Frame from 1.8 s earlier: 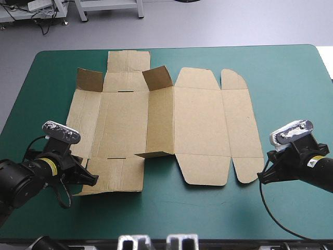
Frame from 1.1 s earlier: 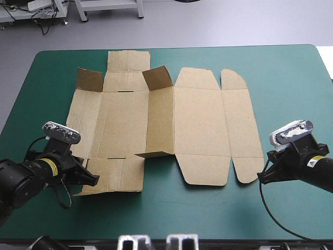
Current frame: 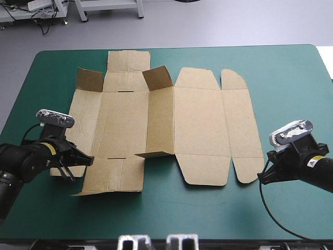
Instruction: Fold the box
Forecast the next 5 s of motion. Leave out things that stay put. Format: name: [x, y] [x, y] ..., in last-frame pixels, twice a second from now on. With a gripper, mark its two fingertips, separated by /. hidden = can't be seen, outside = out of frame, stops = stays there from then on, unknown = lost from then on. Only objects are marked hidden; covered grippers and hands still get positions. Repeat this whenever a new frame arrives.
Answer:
brown cardboard box: [159, 125] [159, 125] [159, 125] [159, 125] [163, 125] [169, 125] [180, 129] [189, 119] [193, 122] [183, 144] [166, 148]
left gripper: [72, 143]/[75, 147] [56, 137]/[56, 141] [59, 141]/[55, 144] [69, 137]/[63, 144] [85, 137]/[81, 142] [100, 136]/[99, 139] [111, 125]/[109, 128] [126, 92]/[124, 95] [140, 71]/[139, 74] [145, 76]/[144, 80] [134, 78]/[134, 81]
right gripper: [268, 156]/[271, 154] [268, 156]/[270, 154] [266, 155]/[269, 153] [265, 155]/[268, 153] [265, 155]/[268, 153] [265, 155]/[268, 153] [266, 153]/[268, 151] [270, 137]/[272, 135] [273, 117]/[275, 115] [272, 87]/[275, 85] [267, 64]/[270, 61]

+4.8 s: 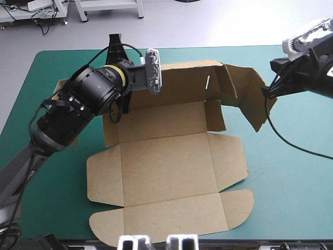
brown cardboard box: [168, 147] [163, 150] [159, 153] [157, 154] [154, 154] [152, 154] [153, 154] [153, 155] [157, 156] [162, 158] [164, 159]
left gripper: [135, 77]/[135, 80] [132, 80]/[132, 84] [130, 84]/[129, 88] [128, 85]/[127, 89] [127, 85]/[126, 89] [126, 85]/[125, 89] [127, 86]/[127, 90] [129, 86]/[128, 90] [132, 87]/[131, 91] [135, 88]/[135, 92] [136, 89]/[137, 93]
right gripper: [271, 66]/[274, 63] [259, 60]/[262, 57] [248, 55]/[250, 52] [233, 70]/[235, 68] [217, 90]/[220, 88] [204, 109]/[208, 105] [202, 121]/[211, 109] [199, 134]/[214, 113] [198, 132]/[215, 110] [196, 126]/[214, 104] [197, 121]/[215, 102]

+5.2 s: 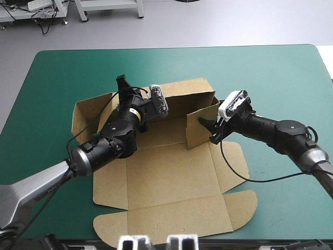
brown cardboard box: [164, 159] [165, 161] [166, 161] [166, 162] [177, 165] [190, 169] [193, 166] [191, 160] [188, 158] [188, 158] [194, 158]
left gripper: [137, 89]/[137, 93] [138, 91]/[138, 95] [140, 89]/[142, 103] [155, 98]/[158, 117] [131, 88]/[133, 99] [85, 71]/[88, 76] [63, 71]/[67, 78] [55, 74]/[58, 80] [55, 89]/[58, 94] [56, 106]/[58, 110] [48, 107]/[50, 112]
right gripper: [198, 119]/[215, 102] [206, 113]/[215, 105] [209, 110]/[214, 106] [208, 108]/[213, 105] [219, 107]/[223, 104] [230, 104]/[233, 101] [223, 97]/[227, 95] [217, 86]/[226, 86] [217, 88]/[231, 91] [216, 106]/[229, 104] [217, 107]/[226, 104]

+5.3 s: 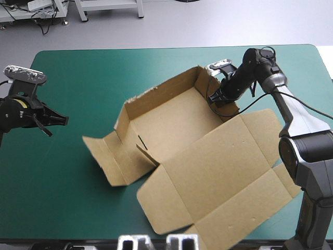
brown cardboard box: [201, 158] [200, 115] [206, 90] [196, 91] [201, 103] [200, 105] [193, 104] [189, 106] [183, 106] [190, 121] [183, 131]
left gripper: [44, 106]/[46, 111] [35, 100]/[37, 105] [49, 89]/[51, 93] [93, 77]/[93, 80] [121, 78]/[121, 81] [130, 77]/[130, 80] [129, 74]/[127, 78] [131, 74]/[123, 82] [133, 67]/[122, 79] [135, 77]/[125, 86] [136, 82]/[127, 86]
right gripper: [219, 104]/[224, 101] [240, 61]/[244, 58] [263, 39]/[266, 36] [250, 38]/[253, 35] [236, 51]/[240, 48] [225, 54]/[230, 50] [217, 54]/[222, 51] [211, 53]/[216, 50] [212, 56]/[217, 54] [217, 68]/[222, 66] [216, 82]/[221, 80]

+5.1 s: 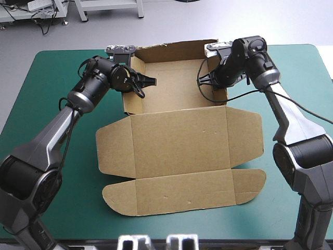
brown cardboard box: [180, 133] [176, 153] [181, 159] [188, 162] [186, 165] [188, 165] [188, 165] [188, 165] [188, 165] [228, 166] [252, 138]
left gripper: [136, 82]/[128, 86] [141, 102]/[131, 101] [148, 108]/[139, 107] [155, 113]/[143, 111] [157, 108]/[137, 104] [142, 85]/[128, 86] [113, 100]/[103, 101] [85, 115]/[78, 116] [84, 118]/[80, 117] [84, 118]/[80, 117] [79, 116]/[75, 115]
right gripper: [215, 85]/[220, 84] [215, 109]/[220, 108] [220, 117]/[225, 116] [223, 119]/[231, 118] [218, 121]/[239, 116] [217, 111]/[242, 105] [222, 106]/[247, 102] [227, 101]/[251, 99] [224, 115]/[236, 111] [239, 105]/[245, 103] [282, 77]/[287, 75]

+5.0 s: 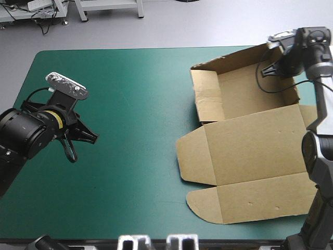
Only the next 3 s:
brown cardboard box: [252, 139] [263, 136] [274, 133] [285, 131] stops
left gripper: [79, 116]/[75, 115] [78, 117]/[75, 116] [77, 117]/[74, 116] [76, 118]/[73, 117] [75, 125]/[72, 124] [86, 147]/[83, 146] [93, 159]/[90, 158]
right gripper: [281, 77]/[286, 76] [298, 69]/[302, 69] [315, 60]/[318, 62] [330, 52]/[332, 54] [271, 57]/[280, 53] [259, 123]/[263, 120] [265, 164]/[268, 161]

